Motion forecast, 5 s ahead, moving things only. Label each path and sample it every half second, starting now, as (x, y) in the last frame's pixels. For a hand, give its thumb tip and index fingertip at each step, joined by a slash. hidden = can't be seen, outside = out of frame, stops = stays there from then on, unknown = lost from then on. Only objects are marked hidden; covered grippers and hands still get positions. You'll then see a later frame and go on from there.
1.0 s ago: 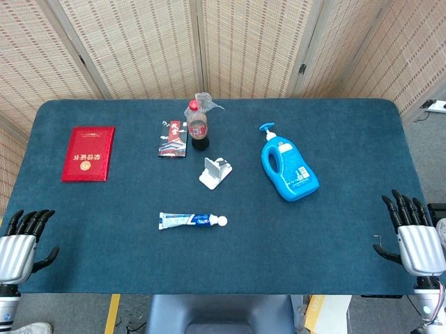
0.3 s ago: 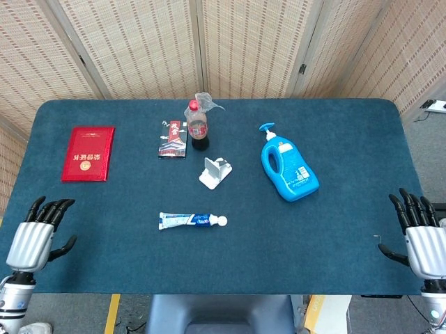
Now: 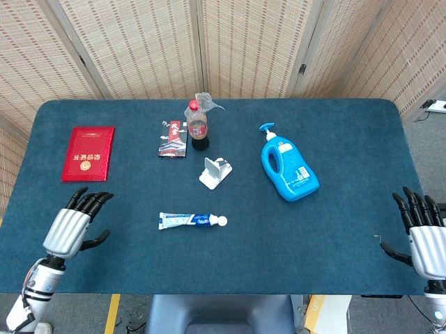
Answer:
blue and white toothpaste tube: (192, 221) (192, 221) (192, 221) (192, 221) (192, 220) (191, 217) (194, 211) (198, 211) (203, 213) (206, 215) (203, 217)
left robot hand: (109, 231)/(113, 195) (157, 234)/(170, 202) (176, 233)/(189, 203) (186, 229)/(196, 208) (187, 228)/(195, 209) (187, 224)/(193, 208) (188, 218)/(194, 204) (189, 218)/(196, 203) (195, 220)/(202, 204) (198, 222)/(205, 207) (198, 224)/(206, 209)
right robot hand: (381, 244)/(393, 194) (383, 245)/(397, 195) (385, 245)/(399, 195) (387, 245)/(402, 195) (389, 245)/(404, 195) (386, 245)/(401, 194) (365, 241)/(372, 191) (309, 234)/(300, 185) (269, 226)/(252, 181) (250, 221)/(232, 177) (243, 218)/(223, 174)

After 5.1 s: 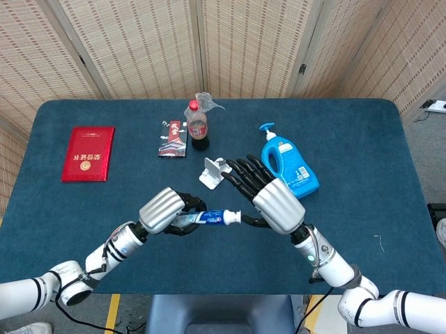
blue and white toothpaste tube: (202, 218) (198, 215) (196, 213) (197, 212) (197, 212) (195, 211) (192, 210) (191, 211) (187, 214) (183, 217) (181, 216)
left robot hand: (198, 224)/(206, 209) (194, 222)/(200, 207) (192, 220)/(197, 205) (193, 220)/(198, 204) (194, 219)/(199, 204) (194, 218)/(199, 202) (192, 217)/(197, 201) (189, 218)/(195, 202) (183, 220)/(190, 206) (176, 222)/(186, 203) (157, 217)/(169, 183)
right robot hand: (242, 217)/(222, 173) (238, 228)/(219, 181) (229, 245)/(215, 189) (220, 248)/(206, 190) (213, 241)/(197, 189) (204, 239)/(190, 184) (201, 239)/(187, 185) (211, 238)/(198, 182) (237, 233)/(226, 175) (260, 228)/(253, 169) (281, 224)/(276, 167)

